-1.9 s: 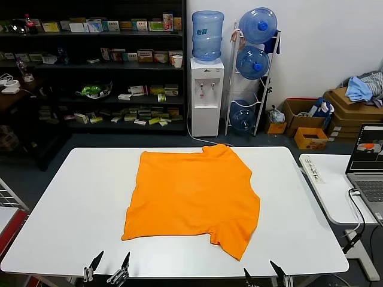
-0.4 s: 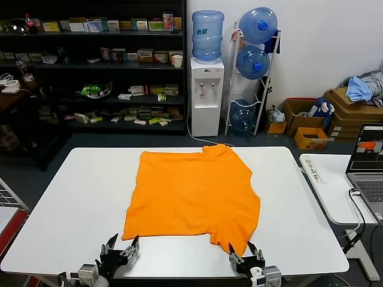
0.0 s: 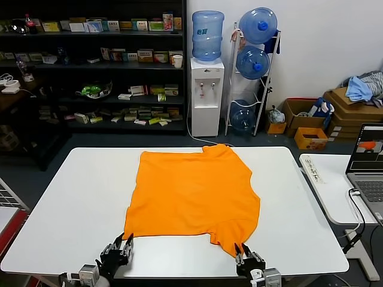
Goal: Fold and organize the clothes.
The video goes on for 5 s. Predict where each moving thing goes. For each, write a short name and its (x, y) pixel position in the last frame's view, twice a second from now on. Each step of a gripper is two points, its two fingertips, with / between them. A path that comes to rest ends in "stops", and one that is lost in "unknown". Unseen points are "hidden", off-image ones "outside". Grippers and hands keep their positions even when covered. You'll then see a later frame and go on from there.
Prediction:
orange T-shirt: (194, 197) (193, 201) (193, 210) (193, 204) (193, 197) (193, 192) (193, 192) (193, 192) (193, 192) (193, 192) (193, 196)
left gripper: (124, 233)/(133, 233) (121, 235)/(124, 235) (119, 244)/(121, 245) (121, 225)/(126, 226) (122, 207)/(132, 207) (122, 194)/(136, 195) (114, 205)/(135, 207) (114, 217)/(135, 220) (117, 217)/(135, 219) (126, 219)/(130, 219) (124, 224)/(126, 225)
right gripper: (235, 243)/(242, 243) (241, 246)/(244, 246) (245, 256)/(247, 256) (240, 231)/(245, 231) (235, 206)/(243, 205) (232, 188)/(244, 187) (235, 201)/(256, 196) (238, 221)/(260, 216) (240, 226)/(260, 223) (250, 225)/(254, 225) (254, 230)/(256, 230)

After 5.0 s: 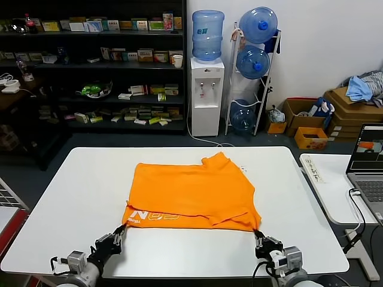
orange T-shirt: (193, 196) (194, 209) (194, 217) (194, 217) (194, 217) (194, 217) (194, 217) (194, 217) (194, 217) (194, 222) (193, 227)
left gripper: (124, 224)/(126, 225) (120, 238)/(122, 239) (116, 231)/(123, 231) (114, 191)/(131, 191) (121, 178)/(140, 177) (129, 178)/(146, 177) (131, 180)/(148, 180) (135, 179)/(145, 179) (139, 178)/(141, 178) (136, 185)/(139, 185) (133, 192)/(136, 192)
right gripper: (254, 230)/(256, 230) (262, 244)/(265, 244) (259, 233)/(266, 232) (239, 182)/(258, 180) (223, 166)/(241, 165) (217, 167)/(233, 163) (218, 171)/(229, 164) (221, 171)/(228, 166) (224, 170)/(226, 169) (232, 181)/(234, 181) (240, 193)/(242, 193)

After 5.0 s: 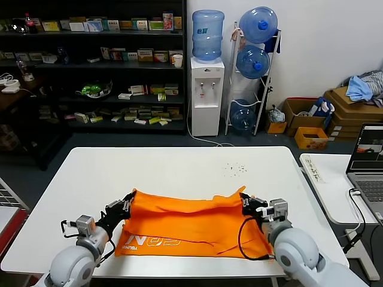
orange T-shirt: (193, 227) (194, 230) (194, 231) (194, 231) (194, 231) (193, 231) (158, 228) (115, 225) (116, 226) (127, 227) (129, 227)
left gripper: (133, 192)/(136, 192) (125, 206)/(134, 207) (117, 219)/(134, 220) (115, 226)/(136, 226) (122, 226)/(135, 227) (127, 229)/(131, 229) (91, 220)/(94, 220) (45, 208)/(48, 209) (66, 206)/(69, 206) (121, 209)/(124, 210) (135, 208)/(142, 207)
right gripper: (240, 193)/(242, 193) (244, 204)/(255, 202) (249, 213)/(268, 210) (254, 216)/(278, 214) (256, 215)/(280, 214) (256, 215)/(280, 214) (254, 213)/(278, 212) (251, 210)/(275, 209) (250, 210)/(273, 209) (247, 212)/(271, 212) (246, 213)/(270, 213)

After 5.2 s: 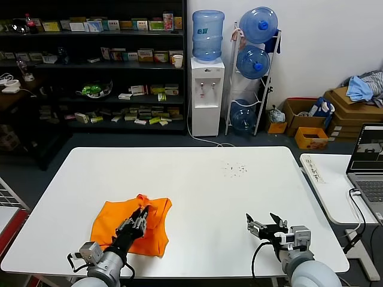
orange T-shirt: (130, 227) (131, 227) (131, 227) (131, 227) (131, 227) (131, 227) (133, 224) (96, 216) (60, 210) (84, 211) (125, 212)
left gripper: (141, 207)/(149, 206) (110, 212)/(132, 212) (82, 215)/(104, 215) (85, 217)/(106, 217) (92, 218)/(106, 217) (101, 219)/(104, 218) (104, 207)/(107, 207) (68, 196)/(70, 196) (42, 190)/(44, 190) (93, 193)/(96, 193) (145, 195)/(148, 195)

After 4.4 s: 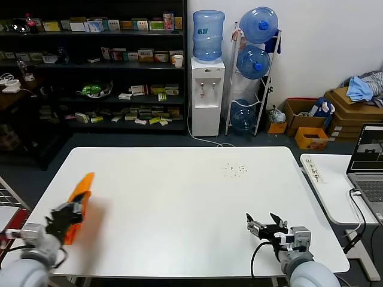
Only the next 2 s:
orange T-shirt: (75, 210) (117, 212) (159, 213) (166, 216) (166, 216)
left gripper: (83, 193)/(86, 193) (135, 195)/(138, 194) (187, 196)/(190, 196) (141, 196)/(157, 194) (98, 218)/(122, 218)
right gripper: (247, 213)/(271, 213) (251, 216)/(275, 217) (256, 219)/(279, 221) (253, 205)/(278, 202) (251, 218)/(275, 212)

